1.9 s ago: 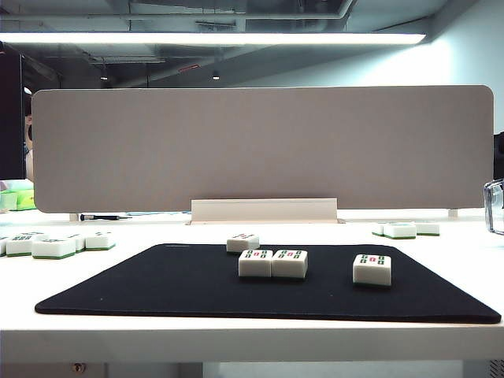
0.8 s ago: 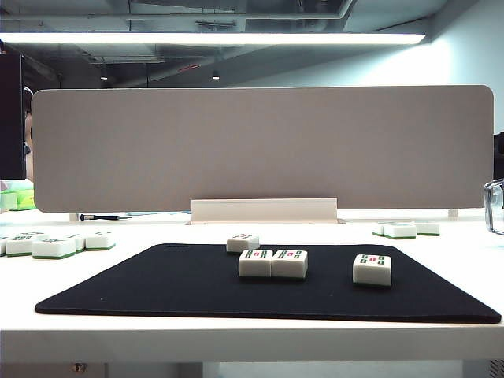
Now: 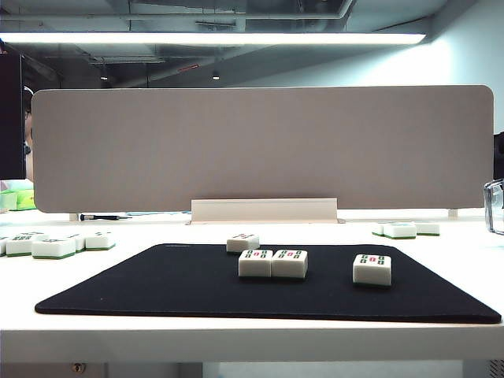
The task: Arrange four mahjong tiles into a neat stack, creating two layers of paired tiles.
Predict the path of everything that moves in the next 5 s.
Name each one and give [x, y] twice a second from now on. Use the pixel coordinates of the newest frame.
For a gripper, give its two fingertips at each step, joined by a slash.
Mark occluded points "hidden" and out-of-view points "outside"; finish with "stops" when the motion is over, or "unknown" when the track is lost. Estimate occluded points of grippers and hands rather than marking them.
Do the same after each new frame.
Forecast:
robot's left gripper: outside outside outside outside outside outside outside [19, 58]/[34, 51] [120, 92]/[133, 87] [169, 139]/[181, 136] [198, 185]/[221, 181]

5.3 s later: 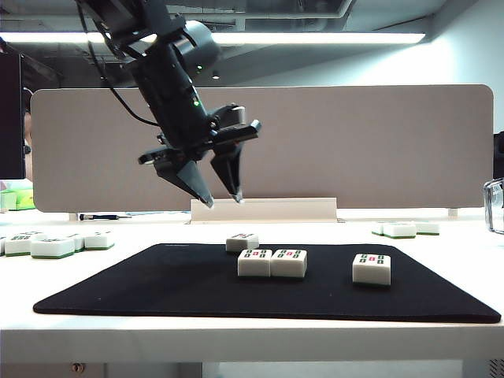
white and green mahjong tile: [243, 243] [243, 243] [243, 243] [241, 243] [237, 243] [236, 232] [245, 211] [252, 227] [251, 240] [252, 244] [257, 244]
robot's left gripper: [211, 203]/[237, 199] [221, 204]/[251, 204] [219, 240]/[252, 240] [226, 241]/[253, 240] [231, 240]/[246, 239] [219, 216]/[235, 215] [234, 211]/[254, 205] [235, 227]/[257, 223] [239, 237]/[261, 233] [237, 240]/[269, 234] [234, 222]/[264, 219]

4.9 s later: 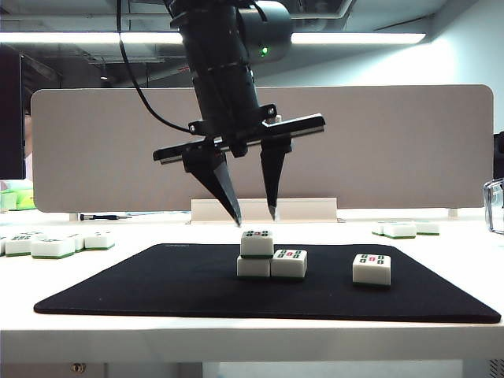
white and green mahjong tile: [372, 271] [372, 271] [372, 271] [374, 271] [375, 272] [336, 238] [292, 237] [291, 244] stops
robot's left gripper: [239, 221]/[269, 216] [283, 190]/[301, 191] [367, 201]/[382, 220] [371, 247]/[382, 278] [372, 258]/[377, 273] [355, 213]/[360, 225] [289, 225]/[292, 235] [290, 233]/[293, 243] [292, 222]/[295, 234] [261, 197]/[275, 212] [202, 212]/[213, 219]

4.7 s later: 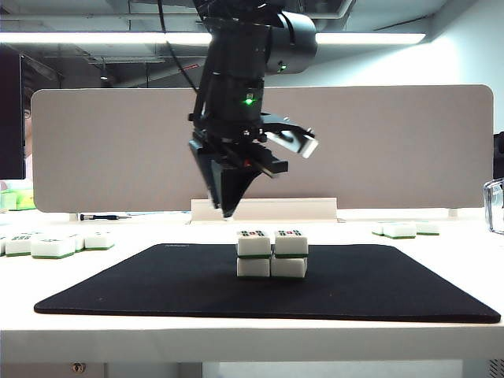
robot's left gripper: [219, 203]/[227, 211] [219, 223]/[232, 228] [219, 220]/[231, 225] [215, 215]/[228, 221] [142, 144]/[147, 147] [105, 25]/[108, 25] outside outside outside outside outside

